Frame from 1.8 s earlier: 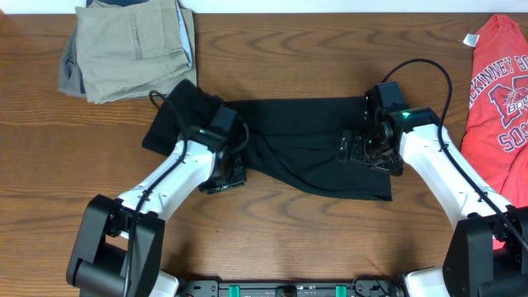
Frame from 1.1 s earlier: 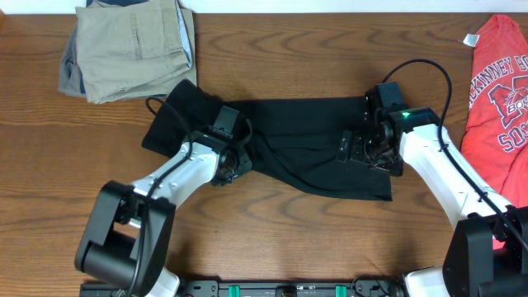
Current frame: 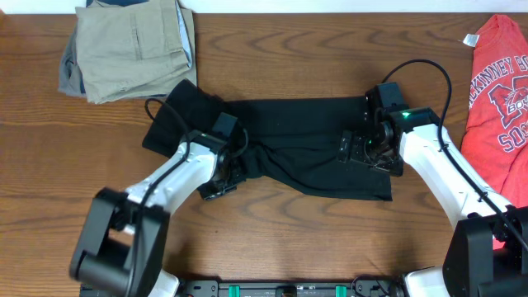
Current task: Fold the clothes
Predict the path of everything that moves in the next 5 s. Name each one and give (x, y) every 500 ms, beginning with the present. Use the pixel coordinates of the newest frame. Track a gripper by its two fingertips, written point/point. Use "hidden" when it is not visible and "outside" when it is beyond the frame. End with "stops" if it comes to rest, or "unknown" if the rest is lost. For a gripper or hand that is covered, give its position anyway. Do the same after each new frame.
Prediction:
black shirt: (272, 140) (265, 147) (265, 148) (265, 148) (265, 149) (265, 150) (265, 150) (265, 151) (265, 151) (264, 153) (265, 159)
robot's left gripper: (228, 188)/(229, 188) (205, 201)/(206, 201) (208, 185)/(212, 183) (212, 175)/(226, 172) (202, 197)/(210, 196) (217, 234)/(218, 234) (194, 225)/(231, 218) (202, 221)/(236, 212) (211, 212)/(234, 206) (224, 214)/(225, 214) (222, 220)/(223, 219)
robot's right gripper: (340, 157)/(378, 168) (340, 157)/(378, 168) (340, 157)/(378, 168) (340, 158)/(378, 170) (340, 154)/(377, 165) (339, 153)/(377, 165) (340, 155)/(377, 166) (340, 156)/(378, 168) (340, 156)/(378, 167) (340, 156)/(378, 167) (354, 169)/(394, 181)

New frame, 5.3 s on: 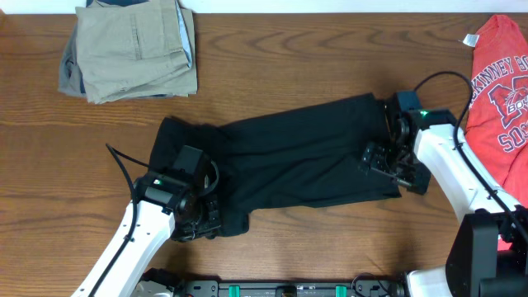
robot's left gripper: (213, 228)/(214, 228) (213, 229)/(214, 229) (213, 229)/(214, 229) (213, 229)/(214, 228) (212, 241)/(213, 241) (211, 225)/(211, 225) (194, 194)/(195, 194) (192, 169)/(194, 169) (180, 167)/(182, 167) (166, 168)/(172, 165) (161, 171)/(173, 167)
robot's right gripper: (368, 172)/(407, 188) (370, 186)/(396, 198) (386, 182)/(405, 194) (386, 186)/(396, 193) (390, 204)/(390, 204) (399, 176)/(399, 176) (401, 147)/(401, 147) (401, 134)/(401, 134) (390, 119)/(390, 119) (378, 113)/(378, 113) (361, 105)/(390, 124)

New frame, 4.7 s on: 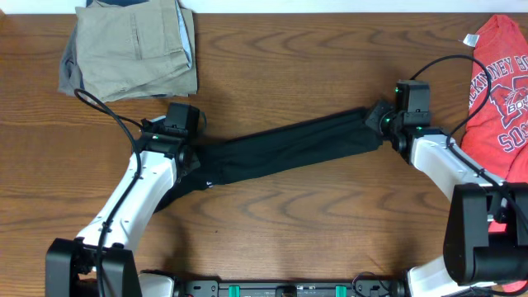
black shirt: (262, 155) (262, 155) (262, 155) (257, 157) (255, 158) (253, 158) (252, 158) (252, 158) (252, 158) (249, 161) (248, 163)
robot's left gripper: (165, 165)/(173, 161) (157, 169)/(175, 162) (176, 175)/(201, 166) (171, 181)/(184, 176) (168, 183)/(186, 175) (158, 161)/(190, 150) (155, 157)/(184, 150) (160, 157)/(182, 152) (168, 156)/(184, 153) (175, 173)/(176, 172) (177, 195)/(178, 195)
robot's right gripper: (375, 113)/(375, 113) (360, 105)/(389, 123) (349, 113)/(367, 120) (354, 116)/(367, 121) (352, 115)/(370, 123) (352, 115)/(370, 123) (352, 115)/(371, 123) (352, 115)/(371, 123) (352, 115)/(371, 123) (354, 121)/(372, 129) (361, 115)/(379, 124)

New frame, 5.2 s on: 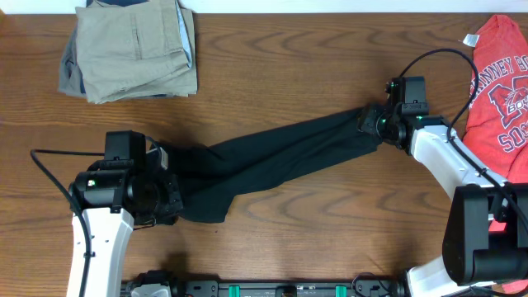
black shirt: (248, 163) (248, 163) (248, 163) (248, 163) (247, 165) (252, 176) (255, 191) (256, 199) (257, 195) (257, 191) (259, 188)
robot's left gripper: (178, 203)/(179, 203) (178, 202)/(179, 202) (178, 205)/(179, 205) (178, 205)/(179, 205) (178, 208)/(179, 208) (186, 226)/(187, 225) (186, 253)/(187, 253) (187, 257)/(188, 256) (183, 226)/(184, 226) (164, 225)/(165, 224) (165, 229)/(166, 229)
robot's right gripper: (358, 117)/(375, 126) (360, 119)/(376, 127) (360, 112)/(376, 120) (357, 121)/(365, 125) (366, 127)/(366, 127) (390, 146)/(390, 146) (394, 182)/(394, 182) (402, 192)/(402, 192) (395, 181)/(395, 181) (392, 173)/(393, 174) (391, 169)/(392, 170)

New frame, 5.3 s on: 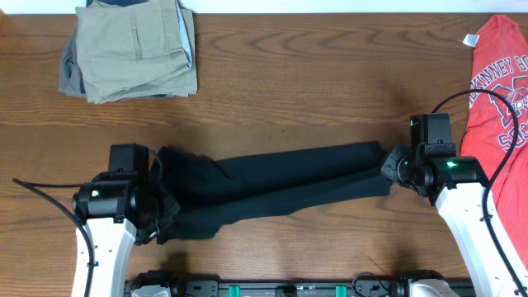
black shirt: (261, 187) (260, 187) (257, 186) (257, 186) (257, 186) (257, 186) (254, 186) (245, 185) (248, 185) (252, 186) (252, 187)
robot's left gripper: (165, 220)/(166, 220) (168, 206)/(169, 205) (167, 189)/(168, 189) (152, 198)/(166, 187) (159, 195)/(169, 188) (182, 207)/(183, 207) (180, 203)/(181, 203) (151, 185)/(151, 185) (134, 156)/(135, 155) (207, 189)/(208, 189) (207, 207)/(208, 207)
robot's right gripper: (393, 166)/(394, 167) (385, 162)/(388, 164) (385, 157)/(386, 158) (376, 147)/(411, 167) (362, 144)/(374, 148) (353, 171)/(355, 172) (360, 181)/(360, 181) (366, 182)/(366, 182) (383, 173)/(391, 177) (351, 166)/(366, 170) (341, 183)/(351, 185)

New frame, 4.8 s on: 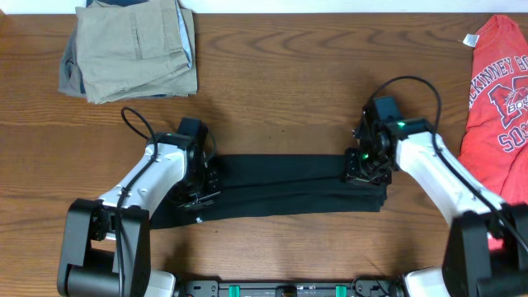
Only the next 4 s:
black shirt: (254, 186) (249, 188) (249, 188) (249, 188) (249, 188) (253, 188) (259, 187) (264, 187) (274, 186)
robot's left gripper: (211, 203)/(212, 203) (189, 205)/(190, 205) (170, 208)/(171, 208) (151, 217)/(181, 201) (148, 217)/(184, 198) (148, 216)/(184, 198) (148, 217)/(184, 198) (148, 216)/(184, 197) (149, 206)/(185, 187)
robot's right gripper: (343, 179)/(353, 181) (342, 188)/(351, 189) (353, 189)/(357, 190) (377, 152)/(418, 166) (358, 170)/(391, 183) (355, 187)/(375, 196) (359, 193)/(359, 193) (387, 183)/(387, 183) (410, 179)/(410, 179)

